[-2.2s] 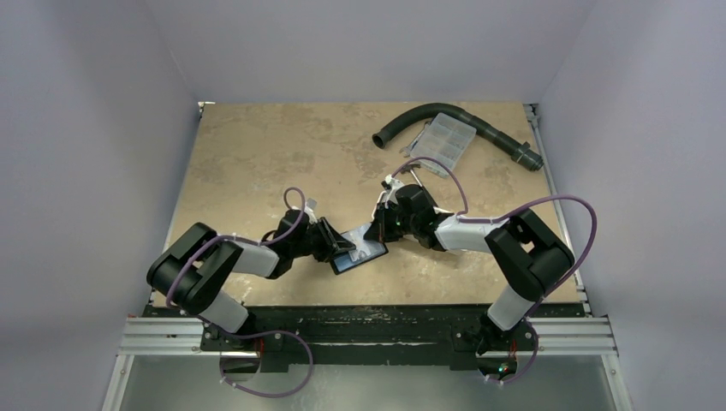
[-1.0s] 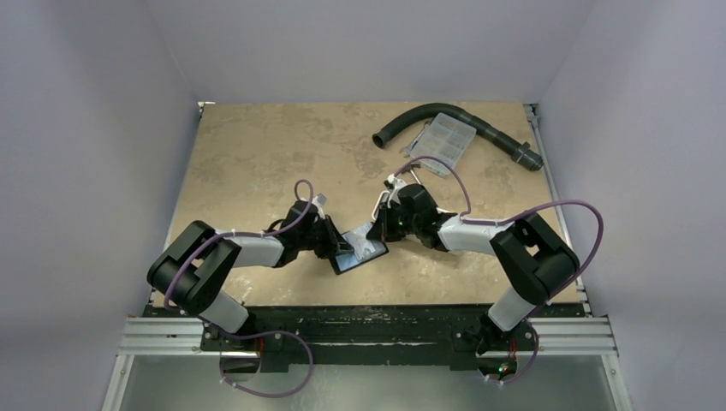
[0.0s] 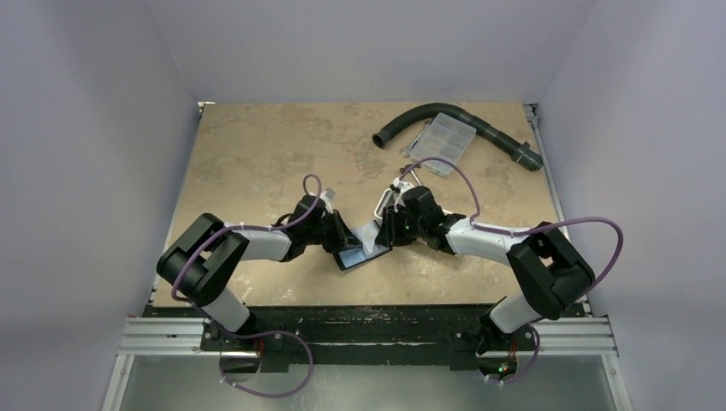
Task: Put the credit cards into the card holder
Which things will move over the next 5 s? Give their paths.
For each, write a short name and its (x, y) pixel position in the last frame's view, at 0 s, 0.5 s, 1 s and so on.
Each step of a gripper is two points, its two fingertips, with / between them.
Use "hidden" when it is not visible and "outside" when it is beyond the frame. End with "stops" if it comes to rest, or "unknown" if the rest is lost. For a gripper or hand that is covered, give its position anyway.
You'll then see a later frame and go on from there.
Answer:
robot's left gripper: (361, 244)/(362, 243) (360, 242)/(365, 240) (331, 241)/(348, 235) (335, 253)/(350, 245) (338, 244)/(352, 236) (342, 240)/(357, 232) (360, 241)/(375, 235) (370, 242)/(385, 237) (363, 228)/(378, 223) (365, 227)/(372, 225) (368, 228)/(373, 227)
robot's right gripper: (376, 241)/(383, 240) (374, 241)/(387, 239) (375, 243)/(390, 240) (372, 244)/(387, 241) (368, 245)/(382, 242) (363, 249)/(377, 247) (378, 238)/(393, 237) (399, 230)/(410, 231) (396, 231)/(415, 231) (388, 237)/(397, 238) (378, 233)/(390, 236)

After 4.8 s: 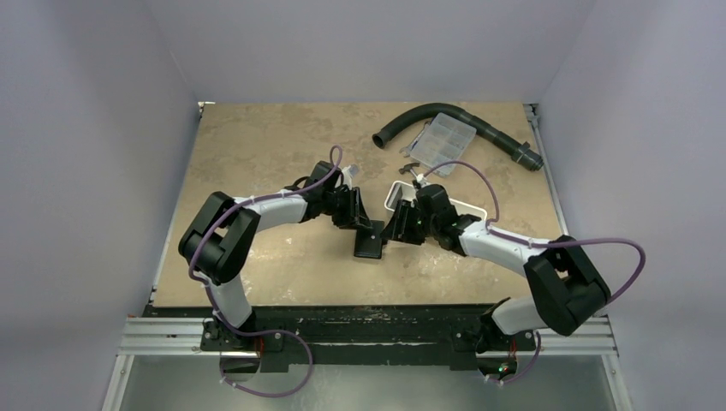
robot's left gripper: (367, 228)/(372, 227) (368, 228)/(373, 227) (368, 228)/(373, 227) (368, 228)/(373, 227) (368, 228)/(373, 227) (368, 228)/(373, 227) (369, 228)/(373, 227) (369, 228)/(373, 227) (366, 230)/(375, 228) (366, 233)/(367, 233) (365, 245)/(366, 245)
robot's right gripper: (381, 235)/(393, 237) (382, 229)/(392, 230) (387, 233)/(391, 233) (386, 230)/(392, 230) (388, 231)/(390, 231) (381, 233)/(382, 233) (375, 235)/(375, 235) (376, 234)/(377, 234) (380, 228)/(393, 228) (379, 218)/(397, 220) (380, 230)/(388, 230)

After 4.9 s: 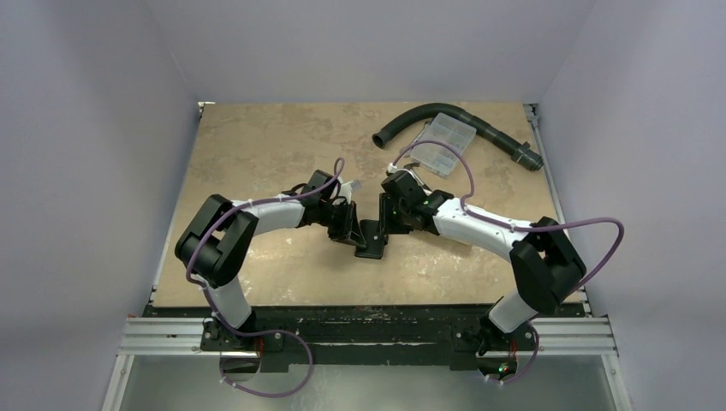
robot's left gripper: (365, 245)/(366, 245) (366, 245)/(366, 245) (366, 245)/(366, 245) (366, 245)/(366, 245) (366, 245)/(367, 245) (366, 245)/(367, 245) (366, 245)/(367, 245) (366, 245)/(367, 245) (366, 245)/(366, 245) (362, 243)/(362, 242) (357, 226)/(358, 226)
robot's right gripper: (379, 229)/(388, 230) (383, 233)/(391, 233) (379, 231)/(386, 230) (383, 235)/(387, 235) (386, 234)/(386, 234) (390, 236)/(390, 236) (381, 230)/(382, 230) (375, 234)/(375, 234) (371, 233)/(371, 233) stops

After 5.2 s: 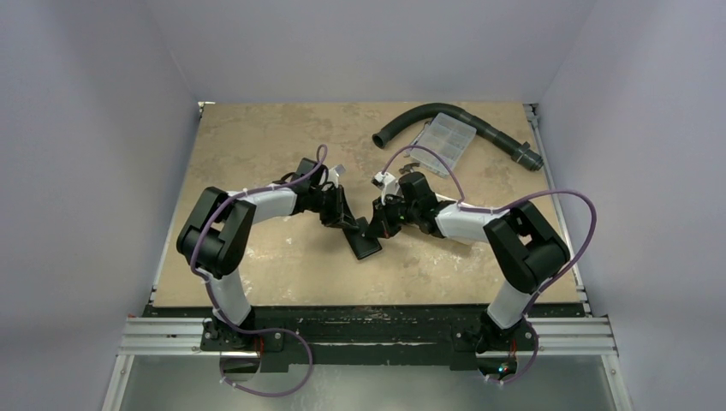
robot's left gripper: (358, 227)/(358, 227) (358, 227)/(359, 227) (358, 227)/(359, 227) (358, 227)/(359, 227) (358, 227)/(359, 227) (358, 227)/(359, 227) (358, 227)/(359, 227) (358, 227)/(359, 227) (358, 227)/(359, 227) (349, 218)/(359, 217) (330, 203)/(345, 204)
robot's right gripper: (365, 234)/(365, 234) (364, 234)/(364, 234) (364, 234)/(364, 234) (366, 235)/(366, 235) (367, 236)/(367, 235) (366, 236)/(366, 235) (365, 236)/(365, 236) (364, 238)/(364, 238) (363, 239)/(363, 239) (353, 231)/(369, 224) (368, 250)/(392, 246)

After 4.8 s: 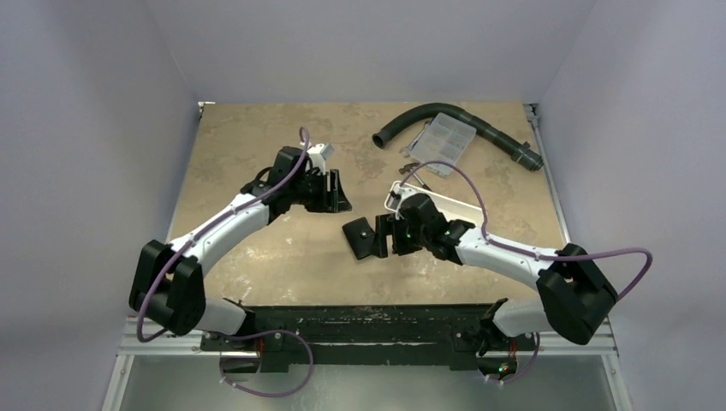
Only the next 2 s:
black card holder: (363, 237) (363, 237) (352, 240) (295, 255) (269, 272)
robot's left gripper: (337, 206)/(350, 207) (318, 211)/(333, 212) (316, 218)/(331, 219) (279, 204)/(297, 201) (233, 204)/(252, 196)
robot's right gripper: (370, 250)/(392, 246) (362, 242)/(386, 236) (353, 241)/(372, 234) (286, 255)/(297, 249) (268, 273)/(282, 262)

